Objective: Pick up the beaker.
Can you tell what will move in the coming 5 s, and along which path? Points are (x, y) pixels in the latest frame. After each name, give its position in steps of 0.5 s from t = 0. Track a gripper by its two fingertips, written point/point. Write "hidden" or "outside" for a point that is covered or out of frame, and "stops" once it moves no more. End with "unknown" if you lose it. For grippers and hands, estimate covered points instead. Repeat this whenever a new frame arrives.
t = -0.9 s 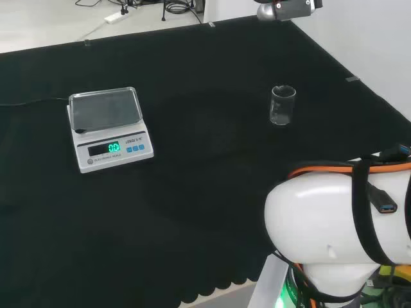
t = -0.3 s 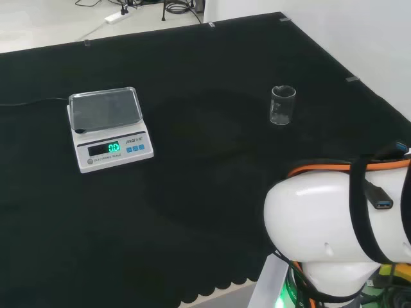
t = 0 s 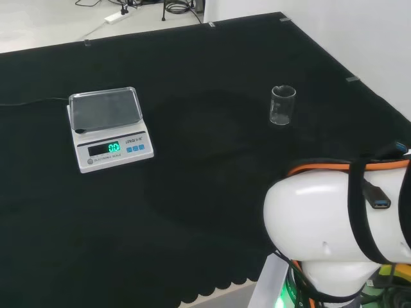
robot gripper: outside outside outside outside (264, 29)/(304, 25) (265, 50)/(302, 46) (267, 70)/(300, 64) (268, 88)/(299, 81) (268, 104)/(297, 96) (270, 110)/(293, 102) (268, 113)/(286, 109)

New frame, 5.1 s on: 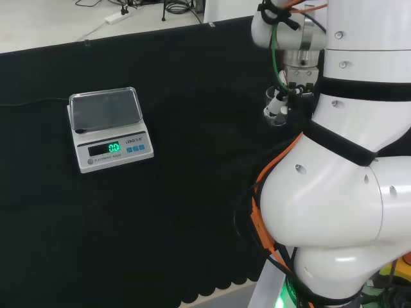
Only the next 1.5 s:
clear glass beaker: (277, 106) (271, 105) (273, 101) (268, 91)
robot gripper: (268, 114)/(284, 110) (261, 113)/(276, 112) (263, 110)/(278, 109) (259, 99)/(274, 99)

